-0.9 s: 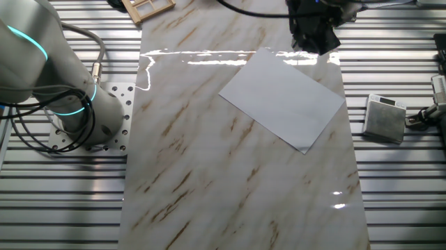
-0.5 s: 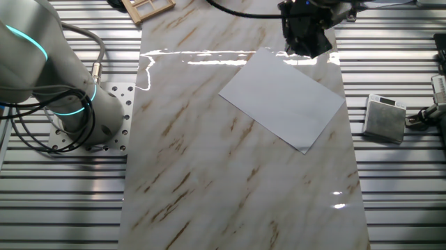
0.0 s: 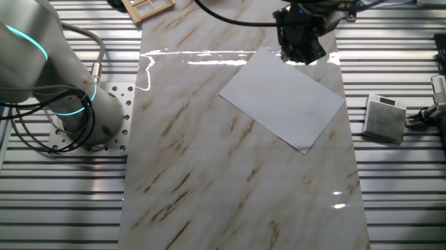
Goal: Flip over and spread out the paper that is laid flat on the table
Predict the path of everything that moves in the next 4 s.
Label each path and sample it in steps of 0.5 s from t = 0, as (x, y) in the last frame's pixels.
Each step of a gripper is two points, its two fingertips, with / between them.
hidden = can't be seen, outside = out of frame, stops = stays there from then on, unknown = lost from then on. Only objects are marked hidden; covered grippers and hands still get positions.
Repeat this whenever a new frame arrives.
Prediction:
gripper: (285, 58)/(285, 58) (286, 58)/(286, 58) (284, 62)/(284, 62) (285, 78)/(285, 78) (293, 92)/(293, 92) (293, 95)/(293, 95) (294, 97)/(294, 97) (296, 124)/(296, 124) (303, 148)/(303, 148)

